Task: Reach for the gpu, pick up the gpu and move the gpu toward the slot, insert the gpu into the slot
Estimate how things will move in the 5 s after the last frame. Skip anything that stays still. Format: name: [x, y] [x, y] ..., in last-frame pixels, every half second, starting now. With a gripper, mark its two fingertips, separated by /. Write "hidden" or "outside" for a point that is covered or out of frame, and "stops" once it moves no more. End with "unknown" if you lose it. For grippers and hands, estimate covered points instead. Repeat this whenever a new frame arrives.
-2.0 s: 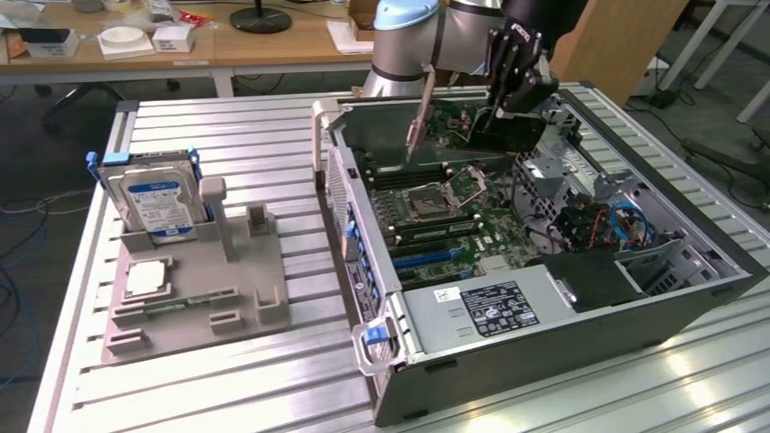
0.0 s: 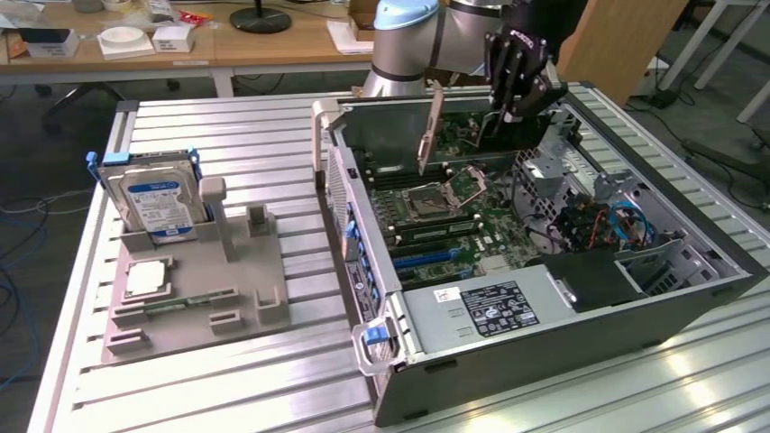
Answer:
graphics card: [485, 133] [485, 134] [485, 135] [484, 137] [483, 141] [480, 146] [479, 148] [479, 149] [479, 150] [478, 153] [476, 156]
gripper: [493, 127]/[499, 135] [493, 127]/[499, 135] [493, 128]/[498, 137] [492, 131]/[498, 139] [490, 134]/[496, 143] [489, 139]/[494, 148] [488, 142]/[493, 151] [488, 143]/[493, 151] [487, 143]/[493, 152] [486, 146]/[492, 155] [485, 150]/[490, 158]

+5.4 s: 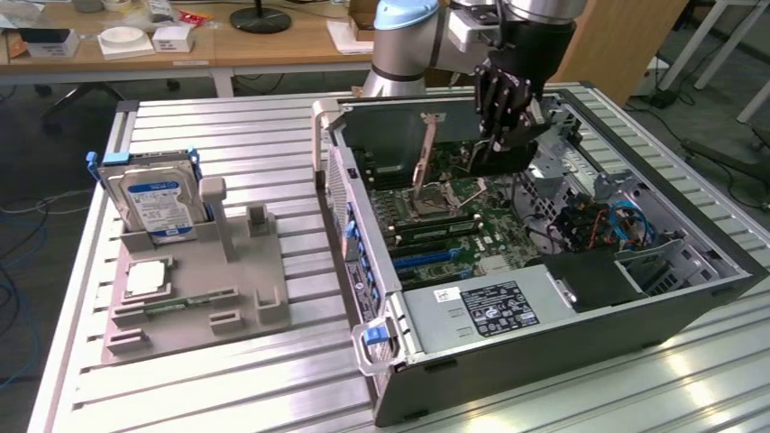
graphics card: [475, 159] [471, 163] [468, 166] [466, 168] [466, 173] [467, 176] [467, 179] [466, 181] [462, 183] [457, 186] [453, 188]
gripper: [484, 153]/[489, 161] [481, 157]/[486, 166] [474, 161]/[479, 169] [473, 163]/[478, 171] [474, 166]/[479, 175] [476, 170]/[481, 179] [477, 174]/[482, 183] [475, 176]/[480, 185] [469, 179]/[474, 187] [464, 180]/[469, 189] [462, 183]/[467, 192]

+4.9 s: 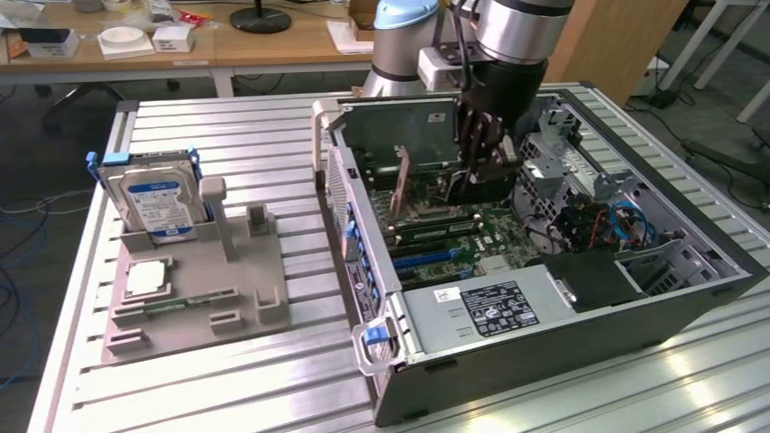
graphics card: [454, 188] [452, 190] [450, 192] [449, 194] [447, 197] [445, 201] [444, 204] [443, 207] [442, 210] [441, 213] [439, 217]
gripper: [462, 182]/[467, 191] [463, 186]/[468, 195] [462, 190]/[466, 199] [459, 191]/[463, 200] [456, 193]/[461, 202] [453, 196]/[457, 205] [452, 198]/[456, 207] [451, 200]/[455, 210] [449, 203]/[454, 213] [448, 208]/[452, 217] [448, 213]/[453, 222]

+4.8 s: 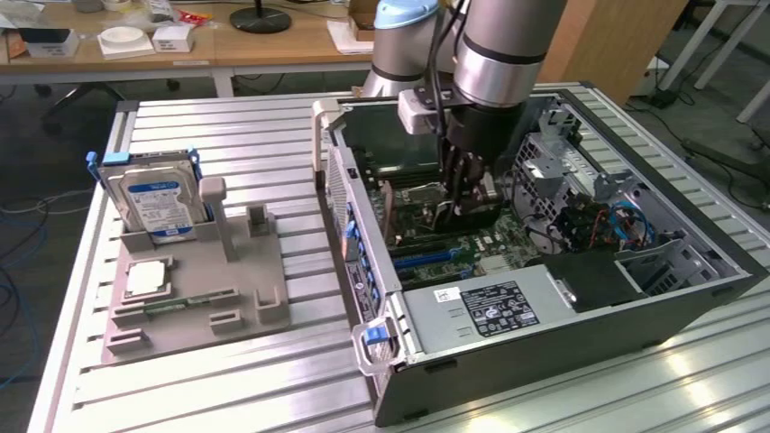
graphics card: [440, 215] [438, 220] [436, 224] [434, 228] [430, 232] [428, 235] [426, 238] [425, 241] stops
gripper: [448, 211]/[453, 220] [447, 215]/[451, 224] [444, 218]/[448, 228] [442, 223]/[446, 232] [438, 227]/[442, 236] [435, 230]/[439, 239] [434, 232]/[437, 241] stops

